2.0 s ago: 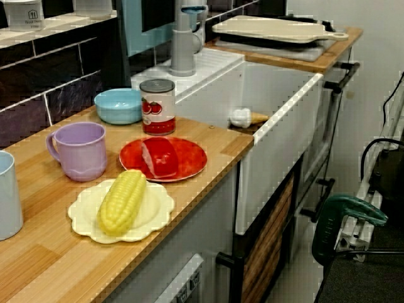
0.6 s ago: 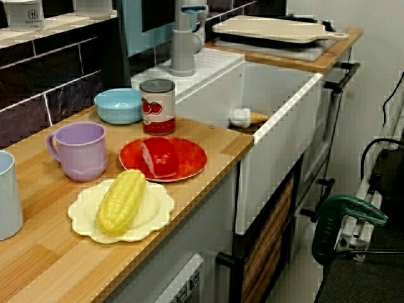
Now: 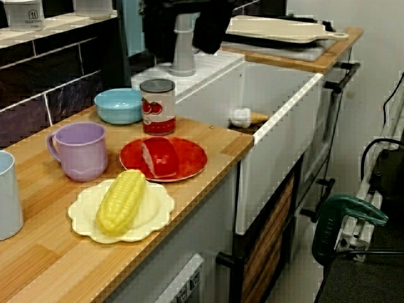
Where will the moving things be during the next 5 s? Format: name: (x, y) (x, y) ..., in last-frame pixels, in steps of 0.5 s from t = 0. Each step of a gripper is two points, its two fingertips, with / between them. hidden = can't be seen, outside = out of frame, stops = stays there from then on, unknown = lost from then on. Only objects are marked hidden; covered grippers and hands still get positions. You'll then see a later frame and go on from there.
yellow corn cob: (122, 202) (122, 202) (122, 202) (122, 202) (122, 202) (121, 202) (119, 203) (117, 203) (125, 183) (136, 158) (148, 133)
black robot gripper: (162, 59)/(206, 52) (139, 89)/(190, 88) (117, 119)/(174, 125) (105, 143)/(164, 151) (99, 162)/(157, 171) (94, 179)/(152, 189) (91, 189)/(149, 196) (88, 199)/(146, 203) (98, 180)/(151, 182) (112, 155)/(159, 154) (126, 129)/(167, 127)

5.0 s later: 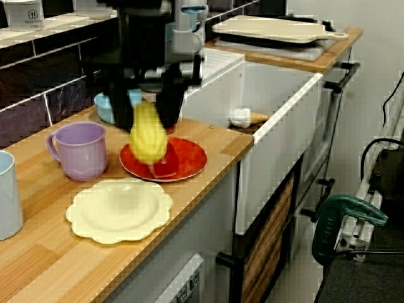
yellow corn cob: (148, 133) (159, 103) (161, 83) (148, 76) (144, 76) (144, 76) (132, 84) (101, 102) (70, 121) (61, 128) (66, 126)
black robot gripper: (126, 129)/(167, 127) (141, 100)/(175, 95) (146, 79)/(174, 74) (135, 73)/(162, 69) (129, 72)/(158, 70) (129, 72)/(158, 72) (128, 72)/(158, 73) (125, 71)/(159, 72) (122, 69)/(160, 72) (119, 74)/(155, 74) (115, 81)/(145, 79)

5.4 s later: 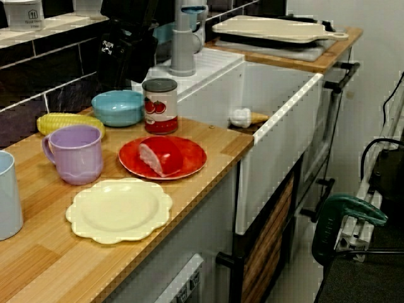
tomato can: (160, 106) (160, 106) (160, 106) (160, 106) (162, 105) (166, 102) (171, 100) stops
black robot gripper: (112, 88)/(137, 82) (117, 104)/(140, 97) (121, 107)/(138, 97) (126, 110)/(135, 98) (135, 106)/(139, 93) (151, 90)/(152, 79) (168, 75)/(165, 66) (163, 80)/(161, 70) (151, 91)/(151, 79) (144, 96)/(146, 84) (148, 90)/(148, 79)

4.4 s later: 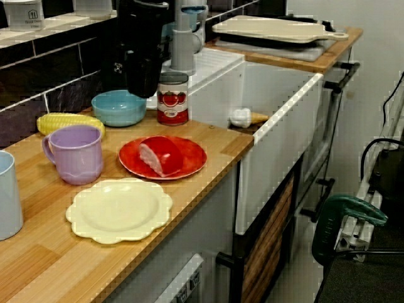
tomato can: (172, 98) (173, 98) (174, 98) (174, 98) (174, 98) (174, 98) (174, 98) hidden hidden (213, 121) (213, 121)
black robot gripper: (143, 98)/(145, 85) (147, 91)/(148, 80) (148, 88)/(148, 77) (145, 89)/(145, 79) (143, 97)/(144, 85) (152, 95)/(151, 83) (161, 96)/(159, 84) (172, 101)/(170, 89) (169, 102)/(170, 90) (163, 100)/(169, 90) (157, 96)/(174, 88)

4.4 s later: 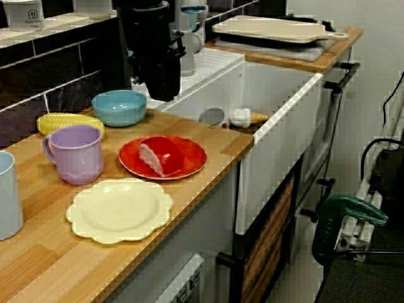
black robot gripper: (164, 101)/(168, 90) (158, 97)/(173, 89) (152, 93)/(177, 87) (145, 89)/(182, 86) (139, 86)/(178, 84) (134, 84)/(173, 83) (129, 89)/(167, 89) (124, 94)/(162, 94) (119, 100)/(157, 98) (123, 104)/(160, 103) (129, 108)/(160, 108)

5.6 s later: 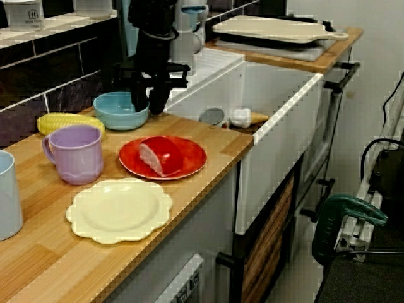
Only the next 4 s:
light blue bowl: (122, 110) (138, 108) (153, 105) (165, 106) (173, 110) (177, 113) (178, 116) stops
black robot gripper: (141, 112)/(155, 114) (158, 108)/(170, 109) (175, 104)/(186, 104) (184, 102)/(196, 101) (190, 101)/(203, 100) (183, 101)/(201, 98) (169, 101)/(193, 97) (155, 103)/(185, 98) (144, 108)/(172, 104)

